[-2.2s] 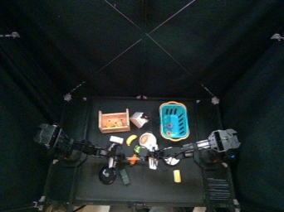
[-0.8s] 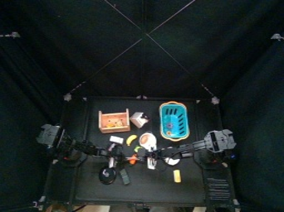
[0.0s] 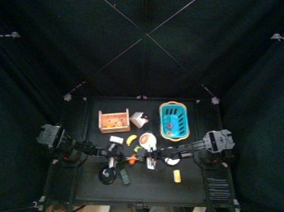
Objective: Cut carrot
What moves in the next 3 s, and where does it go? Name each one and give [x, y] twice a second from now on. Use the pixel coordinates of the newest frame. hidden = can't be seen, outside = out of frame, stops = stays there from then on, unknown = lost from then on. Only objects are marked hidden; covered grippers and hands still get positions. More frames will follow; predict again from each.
orange toy carrot tip half: [133, 157] [133, 157] [133, 156] [130, 152] [125, 155] [129, 155] [131, 157]
orange toy carrot stem half: [132, 162] [132, 162] [131, 162] [130, 171] [132, 173] [137, 174] [136, 172]

